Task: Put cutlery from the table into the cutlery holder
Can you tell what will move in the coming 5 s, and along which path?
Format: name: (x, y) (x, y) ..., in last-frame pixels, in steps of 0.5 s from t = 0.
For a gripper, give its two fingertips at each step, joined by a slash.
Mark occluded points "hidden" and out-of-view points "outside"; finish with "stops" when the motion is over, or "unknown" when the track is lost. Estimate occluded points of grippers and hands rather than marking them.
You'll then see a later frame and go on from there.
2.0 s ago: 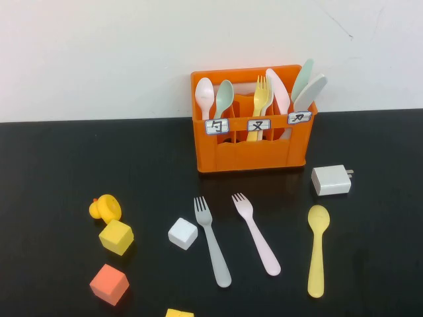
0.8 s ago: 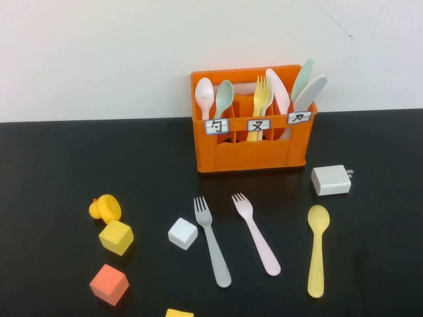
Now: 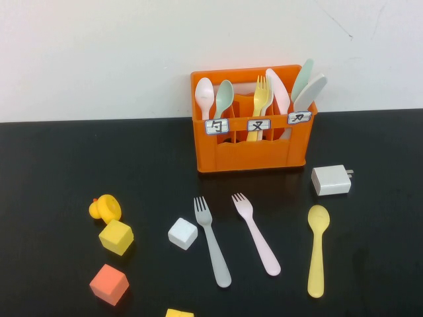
robot's left gripper: outside outside outside outside outside outside outside outside (80, 196)/(80, 196) (170, 200)/(170, 200) (212, 231)/(212, 231)

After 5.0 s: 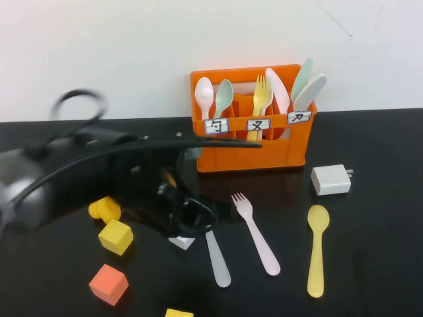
grey fork: (213, 242) (213, 242) (213, 242) (213, 242) (206, 243) (196, 219) (207, 100) (217, 46) (236, 42) (243, 58) (249, 85)
white cube: (182, 234) (182, 234) (168, 220) (163, 219) stops
robot's left gripper: (212, 231)/(212, 231) (204, 235)/(209, 234) (208, 241)/(235, 237) (205, 243)/(232, 240) (213, 240)/(219, 240) (203, 213)/(210, 212) (231, 75)/(238, 74) (215, 43)/(221, 41) (252, 39)/(258, 38) (257, 49)/(263, 50) (254, 67)/(260, 68)

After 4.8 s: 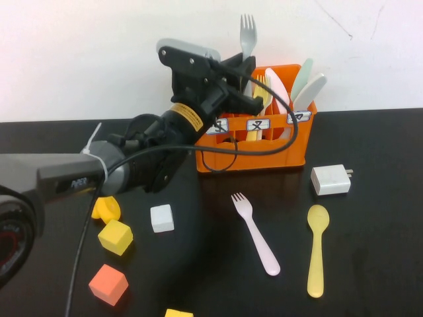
grey fork: (248, 67) (250, 112) (243, 114) stops
robot's left gripper: (256, 57)/(262, 59) (249, 67)/(265, 69) (229, 18)/(232, 18) (160, 120)/(160, 120) (99, 185)/(99, 185) (19, 281)/(19, 281) (9, 291)/(9, 291) (19, 283)/(19, 283) (18, 285)/(18, 285) (20, 289)/(20, 289) (20, 289)/(20, 289)
robot's right gripper: outside outside outside outside outside outside (335, 251)/(335, 251) (283, 221)/(285, 218) (238, 239)/(252, 221) (243, 240)/(257, 222) (244, 234)/(248, 229)

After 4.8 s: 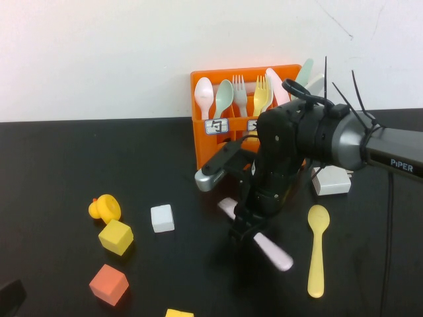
pink fork: (255, 234) (252, 231) (249, 229) (249, 229) (249, 229) (249, 229) (251, 229) (245, 187) (236, 101) (238, 47) (253, 48)
robot's left gripper: (20, 289)/(20, 289) (19, 288)/(19, 288) (19, 284)/(19, 284) (19, 284)/(19, 284) (19, 284)/(19, 284) (20, 283)/(20, 283) (43, 236)/(43, 236) (56, 228)/(56, 228) (63, 216)/(63, 216) (59, 211)/(59, 211) (59, 208)/(59, 208)
robot's right gripper: (244, 236)/(251, 227) (243, 232)/(246, 227) (233, 231)/(245, 215) (221, 219)/(235, 200) (223, 223)/(237, 203) (222, 228)/(234, 209) (225, 224)/(232, 213) (217, 194)/(225, 182) (199, 53)/(211, 39) (221, 2)/outside (248, 31)/(265, 26)

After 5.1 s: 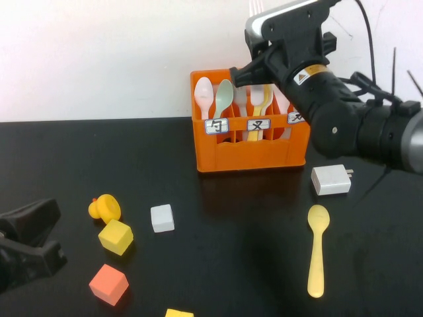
pink fork: (257, 52) (257, 81) (258, 110) (263, 122) stops
yellow spoon: (317, 250) (317, 250) (317, 250) (317, 250) (317, 250) (319, 251) (321, 251) (321, 251) (317, 249) (296, 186) (262, 121)
robot's left gripper: (59, 208)/(59, 208) (59, 207)/(59, 207) (61, 204)/(61, 204) (61, 204)/(61, 204) (117, 231)/(117, 231) (144, 249)/(144, 249) (144, 253)/(144, 253) stops
robot's right gripper: (250, 33)/(266, 28) (244, 54)/(260, 48) (242, 71)/(259, 63) (248, 71)/(259, 62) (317, 199)/(318, 199) (304, 236)/(325, 228) (310, 271)/(329, 254) (321, 274)/(339, 257) (323, 265)/(329, 257) (303, 208)/(310, 201) (261, 92)/(271, 86)

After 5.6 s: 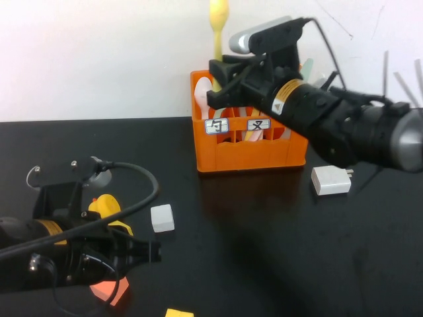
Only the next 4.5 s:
yellow spoon: (218, 46) (206, 62) (208, 92) (212, 120) stops
robot's left gripper: (147, 255)/(147, 255) (147, 256)/(147, 256) (131, 248)/(131, 248) (15, 197)/(15, 197) outside outside outside outside outside outside
robot's right gripper: (212, 64)/(221, 60) (197, 83)/(205, 79) (193, 82)/(216, 70) outside outside outside outside outside outside outside

